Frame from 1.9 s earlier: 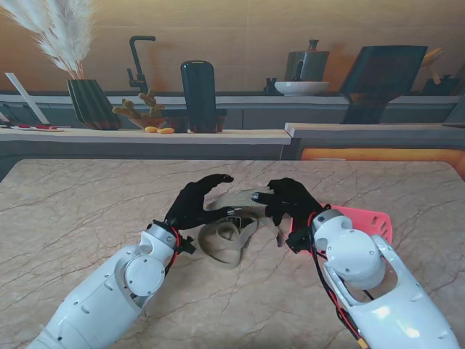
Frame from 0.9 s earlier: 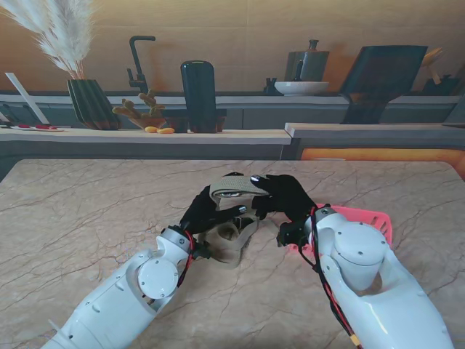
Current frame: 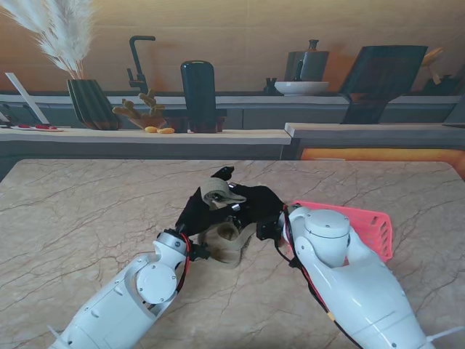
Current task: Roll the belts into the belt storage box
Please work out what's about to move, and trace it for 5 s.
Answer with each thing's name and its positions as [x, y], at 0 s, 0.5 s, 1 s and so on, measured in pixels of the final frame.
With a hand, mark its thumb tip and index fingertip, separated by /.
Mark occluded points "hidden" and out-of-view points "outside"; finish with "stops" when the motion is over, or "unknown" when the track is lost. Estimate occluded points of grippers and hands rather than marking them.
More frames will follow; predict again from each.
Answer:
khaki woven belt: [222, 193] [216, 193] [214, 191] [218, 191] [226, 195] [230, 199] [231, 200] [233, 202] [242, 194] [247, 189] [233, 190]
left hand: [239, 207]/[233, 169] [234, 201]/[231, 176] [231, 194]/[231, 182] [235, 195]/[228, 180] [242, 204]/[228, 181] [239, 209]/[230, 185] [239, 212]/[230, 187] [239, 214]/[231, 189] [237, 210]/[231, 181] [236, 207]/[232, 174] [236, 206]/[231, 168]
right hand: [229, 185]/[238, 188] [223, 190]/[230, 194] [228, 198]/[231, 204] [236, 207]/[240, 201] [238, 210]/[247, 191] [229, 201]/[245, 193] [217, 199]/[238, 188] [220, 203]/[238, 188] [239, 191]/[258, 180] [253, 182]/[272, 175] [243, 182]/[260, 180]

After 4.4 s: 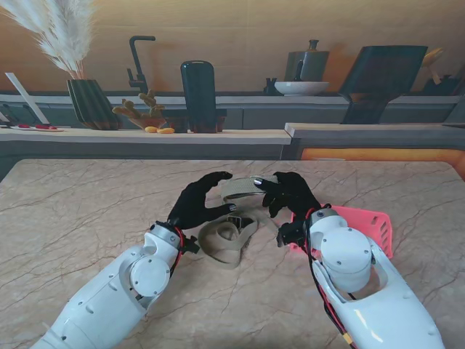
khaki woven belt: [249, 188] [235, 190] [223, 192] [214, 193] [210, 194] [210, 195] [214, 193] [218, 194] [224, 204] [225, 217] [223, 226]
left hand: [235, 207]/[232, 175] [236, 206]/[231, 169] [236, 205]/[230, 164] [234, 204]/[225, 161] [231, 200]/[226, 172] [230, 197]/[230, 184] [233, 195]/[231, 184] [237, 196]/[224, 180] [243, 211]/[230, 188] [244, 225]/[229, 200] [243, 233]/[226, 207]
right hand: [255, 182]/[274, 174] [244, 182]/[262, 180] [235, 183]/[251, 184] [225, 185]/[238, 188] [221, 188]/[230, 194] [222, 193]/[226, 201] [233, 201]/[232, 208] [245, 209]/[246, 196] [243, 215]/[240, 190] [244, 220]/[233, 195] [245, 223]/[225, 204]

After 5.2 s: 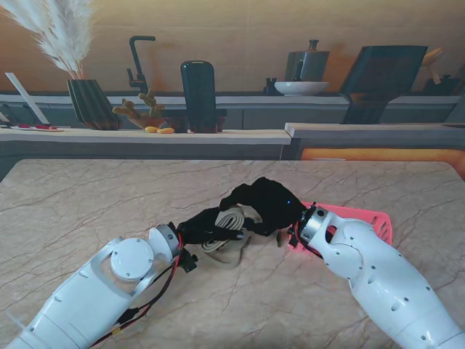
khaki woven belt: [223, 228] [222, 230] [229, 226] [239, 220] [245, 219] [243, 221] [239, 223] [238, 226] [242, 224] [281, 228] [323, 221]
left hand: [243, 236]/[225, 209] [241, 236]/[223, 211] [239, 227]/[229, 205] [241, 223]/[235, 204] [243, 224]/[238, 207] [242, 225]/[236, 209] [240, 226]/[232, 212] [242, 224]/[231, 212] [240, 217]/[235, 207] [224, 200]/[225, 192] [218, 195]/[220, 188]
right hand: [244, 224]/[221, 208] [239, 225]/[217, 212] [245, 225]/[227, 208] [254, 220]/[240, 201] [260, 220]/[248, 200] [258, 223]/[246, 202] [253, 227]/[239, 204] [246, 232]/[232, 207] [248, 235]/[236, 207] [285, 240]/[279, 210] [322, 235]/[323, 204]

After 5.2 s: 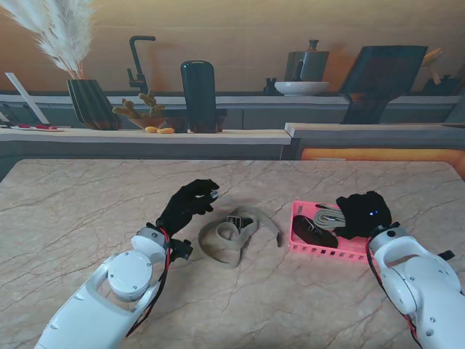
khaki woven belt: [337, 218] [352, 224] [356, 230] [356, 232] stops
left hand: [217, 194]/[219, 187] [217, 193]/[219, 186] [217, 194]/[219, 187] [216, 193]/[218, 187] [214, 191]/[216, 186] [213, 190]/[215, 185] [211, 188]/[214, 184] [210, 187]/[213, 183] [209, 186]/[212, 183] stops
right hand: [334, 232]/[338, 201] [347, 237]/[353, 208] [349, 243]/[357, 214] [350, 246]/[358, 219] [353, 246]/[359, 220] [352, 244]/[359, 217] [351, 242]/[358, 214] [331, 239]/[338, 213] [311, 235]/[317, 212] [275, 232]/[270, 218] [243, 237]/[235, 222]

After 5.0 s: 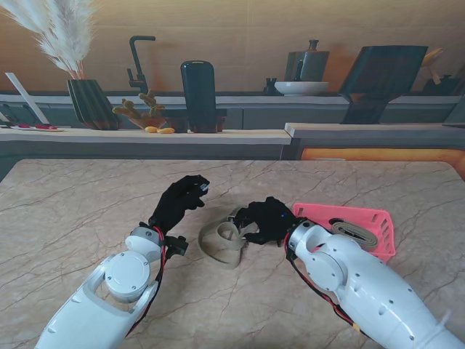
khaki belt with metal buckle: [234, 235] [233, 236] [232, 238] [230, 229] [234, 220] [234, 218] [233, 221] [231, 224] [227, 226] [222, 223] [224, 216]
left hand: [207, 186]/[209, 182] [207, 186]/[209, 182] [206, 185]/[208, 182] [208, 188]/[209, 181] [220, 201]/[217, 180] [229, 209]/[229, 181] [229, 205]/[232, 185] [225, 203]/[229, 187] [217, 201]/[222, 188] [206, 198]/[210, 186] [207, 198]/[205, 184]
right hand: [243, 237]/[235, 222] [237, 245]/[230, 230] [235, 255]/[227, 242] [235, 227]/[231, 213] [238, 214]/[237, 199] [234, 208]/[234, 193] [232, 204]/[234, 189] [235, 206]/[235, 192] [240, 213]/[238, 197] [249, 227]/[241, 200] [249, 237]/[232, 205]

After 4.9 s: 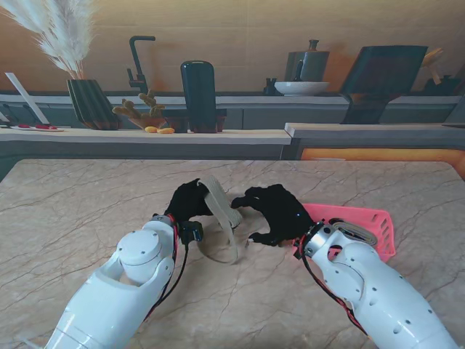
khaki belt with metal buckle: [223, 216] [226, 217] [230, 219] [232, 220] [232, 221] [234, 222] [237, 228] [237, 231] [237, 234] [235, 234] [233, 233]
left hand: [206, 197]/[205, 183] [213, 201]/[209, 185] [220, 205]/[213, 187] [225, 209]/[217, 192] [226, 211]/[219, 195] [229, 214]/[222, 197] [234, 217]/[228, 203] [238, 217]/[231, 205] [242, 215]/[235, 207] [243, 212]/[236, 204] [240, 210]/[234, 202]
right hand: [249, 238]/[232, 205] [248, 231]/[232, 202] [247, 224]/[231, 200] [244, 217]/[233, 201] [244, 223]/[230, 200] [244, 224]/[228, 197] [245, 218]/[233, 202] [245, 214]/[237, 201] [244, 210]/[241, 199] stops

